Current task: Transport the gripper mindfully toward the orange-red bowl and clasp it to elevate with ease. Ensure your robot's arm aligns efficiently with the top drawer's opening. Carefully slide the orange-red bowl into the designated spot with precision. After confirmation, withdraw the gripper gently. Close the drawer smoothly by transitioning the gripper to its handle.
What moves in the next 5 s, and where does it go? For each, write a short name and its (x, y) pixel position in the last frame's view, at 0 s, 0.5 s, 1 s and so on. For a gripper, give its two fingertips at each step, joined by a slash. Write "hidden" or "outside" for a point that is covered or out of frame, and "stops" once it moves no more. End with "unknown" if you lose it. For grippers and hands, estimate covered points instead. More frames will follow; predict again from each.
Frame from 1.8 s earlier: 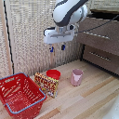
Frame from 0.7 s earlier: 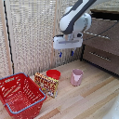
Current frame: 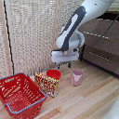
orange-red bowl: (53, 75) (53, 75) (53, 75) (53, 75) (53, 75) (54, 71) (56, 62) (58, 50) (63, 37) (72, 24) (81, 9)
gripper: (70, 67)/(60, 68) (69, 73)/(59, 74) (68, 77)/(58, 77) (65, 77)/(60, 78) (61, 77)/(61, 77) (62, 72)/(61, 72) (64, 62)/(64, 62) (67, 51)/(66, 51) (72, 38)/(71, 38) (81, 25)/(80, 25) (91, 11)/(90, 11)

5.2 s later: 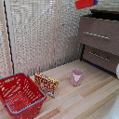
orange-red bowl: (85, 3) hidden (102, 0) (104, 2) (104, 7) hidden hidden hidden hidden hidden hidden
gripper: (95, 4)/(94, 4) outside outside (114, 2)/(113, 2) (113, 9)/(112, 9) (113, 10)/(111, 10) (116, 8)/(106, 7) outside/(106, 4) outside outside outside

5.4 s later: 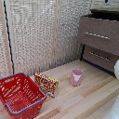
gripper: outside/(108, 0) outside/(104, 6) (114, 2)/(100, 12) (108, 8)/(96, 18) (106, 12)/(97, 23) (100, 20)/(92, 31) (93, 30)/(88, 40) (95, 30)/(90, 40) (99, 30)/(94, 40) (98, 34)/(96, 38) (99, 34)/(98, 35)

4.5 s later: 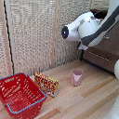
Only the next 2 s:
brown fabric drawer: (100, 33) (101, 32) (101, 31) (103, 30) (104, 29)
gripper: (98, 34)/(96, 38) (99, 34)/(98, 35) (100, 29)/(100, 30) (104, 29)/(103, 31) (111, 29)/(110, 30)

